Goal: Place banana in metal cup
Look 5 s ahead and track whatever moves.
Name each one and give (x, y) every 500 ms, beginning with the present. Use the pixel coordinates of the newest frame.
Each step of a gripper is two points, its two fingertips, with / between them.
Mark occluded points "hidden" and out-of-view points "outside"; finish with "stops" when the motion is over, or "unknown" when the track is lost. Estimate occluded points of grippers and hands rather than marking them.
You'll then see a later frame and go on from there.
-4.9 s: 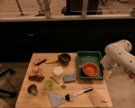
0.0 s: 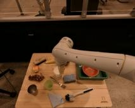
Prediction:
robot's right gripper: (61, 73)/(56, 59) (57, 73)/(52, 59) (50, 74)/(45, 60) (45, 74)/(40, 60) (42, 73)/(36, 60) (45, 70)/(40, 56) (46, 68)/(41, 55) (48, 66)/(45, 54) (50, 65)/(47, 53) (51, 65)/(48, 53) (52, 65)/(49, 54)

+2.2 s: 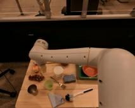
robot's right gripper: (43, 72)/(37, 59) (45, 69)/(40, 56) (47, 67)/(43, 54) (49, 66)/(46, 54) (50, 65)/(47, 53) (52, 65)/(48, 54) (53, 65)/(50, 54) (52, 64)/(49, 53) (53, 66)/(50, 55) stops

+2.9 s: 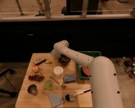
robot's right gripper: (52, 65)/(49, 54) (52, 64)/(49, 53) (53, 66)/(49, 55) (52, 66)/(49, 55) (52, 66)/(49, 56) (53, 66)/(50, 57) (52, 64)/(51, 61) (52, 62)/(52, 61) (52, 62)/(52, 61) (53, 61)/(53, 60) (54, 62)/(53, 60)

